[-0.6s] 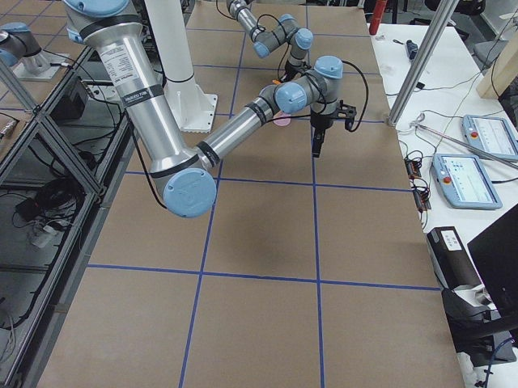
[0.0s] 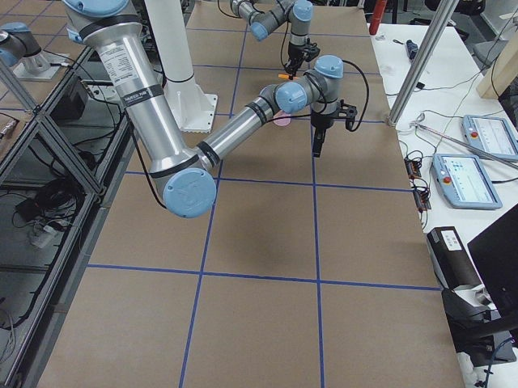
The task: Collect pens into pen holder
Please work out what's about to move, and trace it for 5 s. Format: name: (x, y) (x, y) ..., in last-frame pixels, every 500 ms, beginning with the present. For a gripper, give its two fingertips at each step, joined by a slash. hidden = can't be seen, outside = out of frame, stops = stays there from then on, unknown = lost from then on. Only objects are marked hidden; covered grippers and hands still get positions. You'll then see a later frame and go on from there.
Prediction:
orange pen: (289, 78) hidden hidden hidden hidden hidden hidden hidden hidden (285, 106) (285, 106)
robot's left gripper: (292, 78)/(290, 80) (294, 83)/(293, 85) (291, 90)/(291, 92) (289, 95)/(288, 97) (289, 95)/(288, 97) (289, 94)/(288, 99) (292, 87)/(290, 95) (307, 67)/(305, 74) (317, 31)/(314, 37) (312, 4)/(311, 9) outside/(299, 1)
robot's right gripper: (320, 139)/(316, 156) (320, 139)/(317, 156) (320, 139)/(317, 156) (320, 139)/(317, 156) (320, 139)/(317, 156) (320, 139)/(317, 156) (320, 140)/(317, 156) (324, 142)/(321, 159) (333, 168)/(331, 190) (324, 203)/(320, 229) (318, 216)/(315, 243)

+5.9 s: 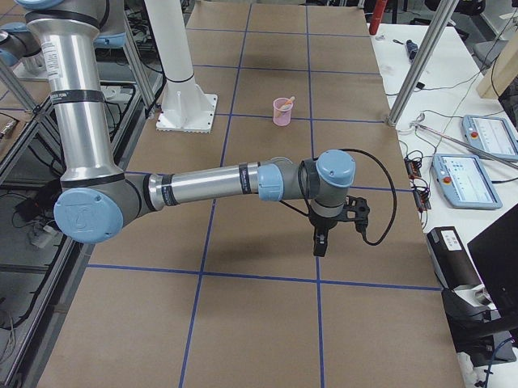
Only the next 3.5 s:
robot's left gripper: outside outside/(296, 0) outside/(291, 1) outside/(290, 0) outside stops
robot's right gripper: (318, 227)/(317, 254) (314, 230)/(313, 257) (305, 238)/(304, 264) (299, 237)/(299, 262) (293, 234)/(293, 259) stops

